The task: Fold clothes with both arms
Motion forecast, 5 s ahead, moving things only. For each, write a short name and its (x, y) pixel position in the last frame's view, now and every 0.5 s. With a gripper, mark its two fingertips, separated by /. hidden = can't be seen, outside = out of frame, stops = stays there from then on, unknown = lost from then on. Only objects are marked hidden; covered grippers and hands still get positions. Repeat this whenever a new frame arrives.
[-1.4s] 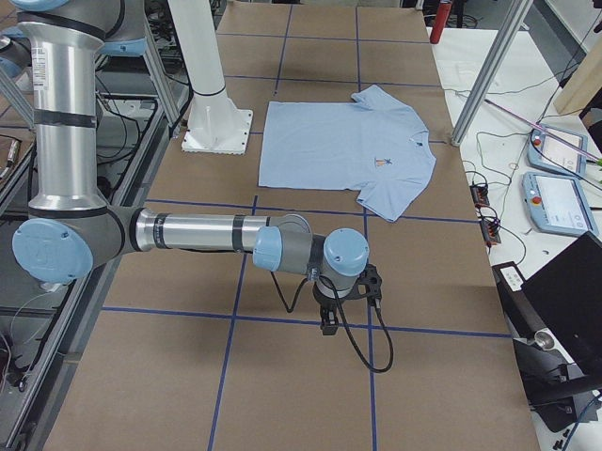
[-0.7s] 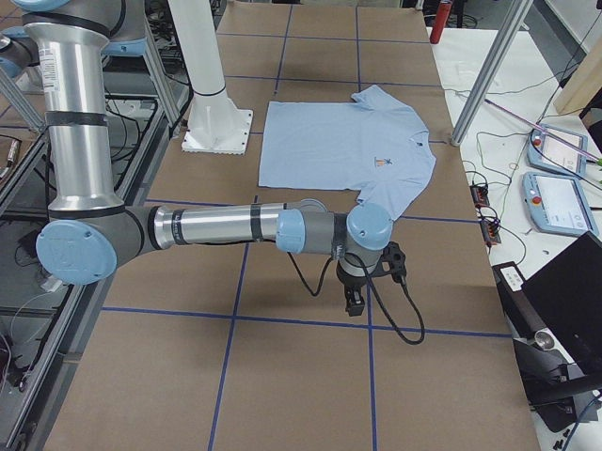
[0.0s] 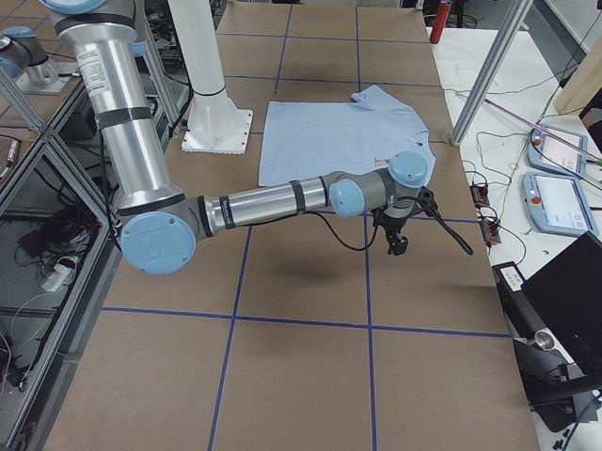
robot's left gripper: outside outside outside/(371, 0) outside/(371, 1) outside/(371, 1) outside/(371, 1) outside/(371, 1) outside stops
robot's right gripper: (379, 223)/(393, 248) (394, 204)/(405, 226) (393, 201)/(404, 220) (390, 208)/(399, 227) (391, 214)/(394, 222) (392, 214)/(392, 215) (392, 186)/(392, 186) (396, 150)/(396, 150) (402, 144)/(405, 150) (396, 139)/(403, 154) (388, 154)/(395, 171)

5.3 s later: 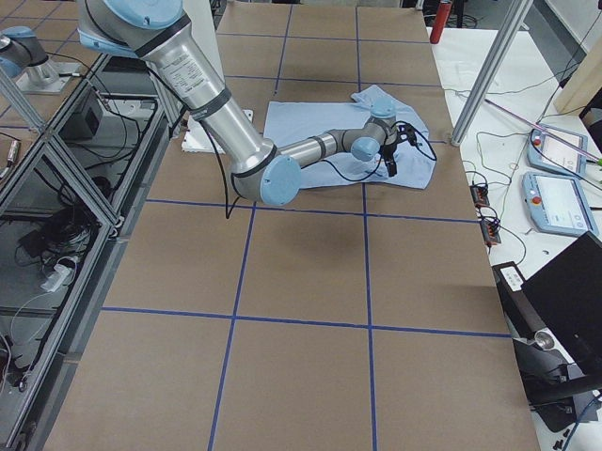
robot's left gripper: outside outside outside outside outside outside (380, 4)/(377, 12) (373, 46)/(374, 54) (375, 69)/(377, 78) (372, 82)/(374, 91) (371, 85)/(374, 93)
robot's right gripper: (384, 159)/(390, 176) (380, 159)/(387, 175) (376, 161)/(382, 177) (374, 157)/(380, 173) (364, 148)/(370, 164) (354, 136)/(360, 153) (363, 129)/(368, 147) (372, 132)/(376, 150) (372, 137)/(377, 156) stops

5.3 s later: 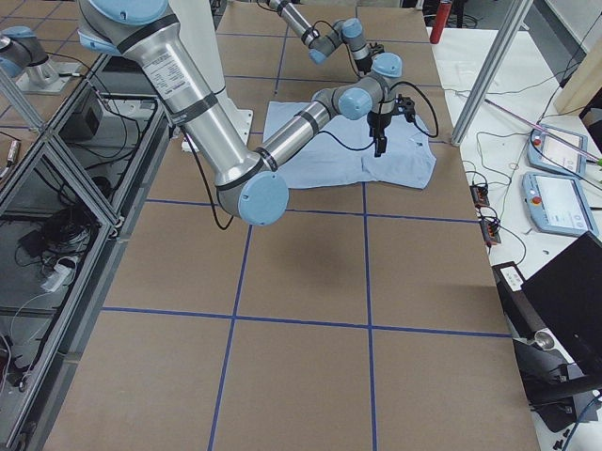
robot's left gripper: (372, 87)/(374, 93) (374, 89)/(374, 91) (375, 89)/(375, 89) (384, 106)/(384, 106) (383, 123)/(383, 123) (384, 121)/(386, 126) (384, 112)/(388, 124) (381, 112)/(386, 124) (378, 113)/(382, 125) (370, 116)/(374, 128) (356, 117)/(358, 129)

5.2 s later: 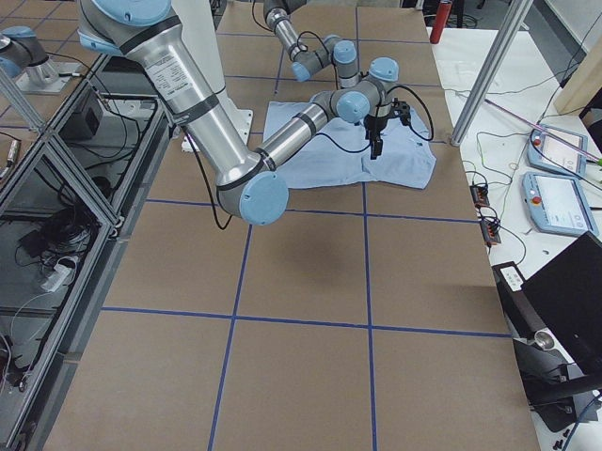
robot's left gripper: (353, 113)/(356, 125) (341, 96)/(342, 108) (324, 77)/(324, 87) (315, 72)/(317, 80) (311, 73)/(313, 81) (311, 73)/(313, 81) (311, 73)/(313, 81) (310, 74)/(312, 82) (301, 80)/(302, 88) (277, 94)/(281, 103) (275, 100)/(279, 110)
robot's right gripper: (367, 140)/(372, 159) (360, 143)/(365, 161) (315, 155)/(316, 174) (277, 170)/(275, 190) (266, 174)/(264, 193) (266, 173)/(264, 190) (266, 176)/(265, 188) (265, 181)/(265, 183) (266, 176)/(266, 177) (267, 170)/(267, 170) (268, 168)/(268, 169)

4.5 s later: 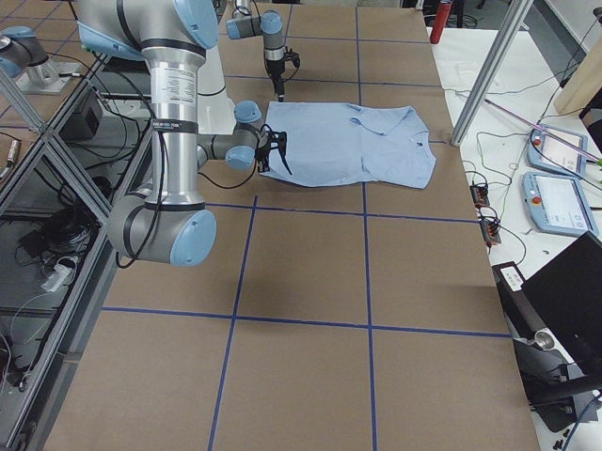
light blue t-shirt: (346, 145) (346, 145) (346, 145) (346, 145) (346, 145) (346, 145) (345, 144) (343, 143) (327, 141) (312, 139) (315, 138)
robot's left gripper: (278, 93)/(281, 102) (275, 100)/(279, 110) (275, 100)/(278, 110) (272, 99)/(275, 109) (269, 100)/(272, 110) (269, 101)/(272, 110) (270, 105)/(271, 107) (270, 101)/(270, 101) (258, 89)/(258, 89) (239, 79)/(239, 80) (254, 77)/(254, 77)
robot's right gripper: (267, 170)/(267, 170) (268, 168)/(268, 169) (268, 168)/(268, 169) (269, 168)/(269, 168) (269, 167)/(268, 168) (269, 167)/(268, 168) (269, 168)/(269, 168) (268, 167)/(268, 168) (254, 163)/(254, 164) (227, 160)/(227, 161) (246, 150)/(246, 150)

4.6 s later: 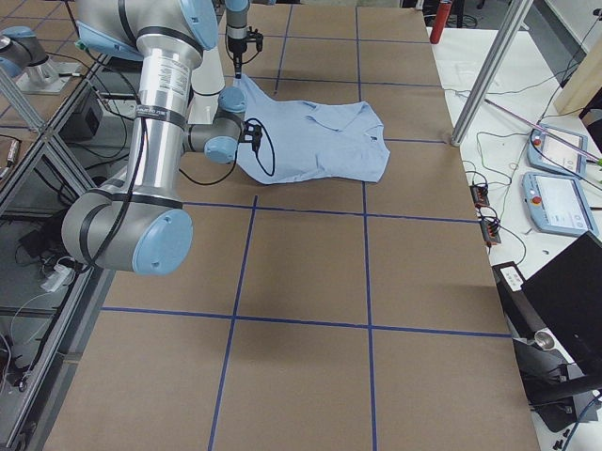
light blue t-shirt: (308, 138) (317, 137) (327, 137) (336, 136) (339, 137) (342, 137) stops
robot's left gripper: (239, 79)/(239, 79) (260, 76)/(260, 76) (283, 72)/(283, 72) (318, 75)/(318, 76) (344, 78)/(344, 78) (353, 85)/(353, 86) (363, 89)/(363, 89) (366, 93)/(366, 93) (364, 91)/(367, 97) (361, 83)/(368, 93) (359, 83)/(365, 92)
robot's right gripper: (227, 159)/(226, 159) (256, 148)/(256, 149) (300, 150)/(300, 150) (337, 143)/(337, 143) (359, 143)/(359, 144) (374, 150)/(374, 151) (379, 154)/(379, 154) (382, 158)/(382, 159) (383, 156)/(380, 164) (369, 146)/(364, 166) (322, 158)/(317, 179)

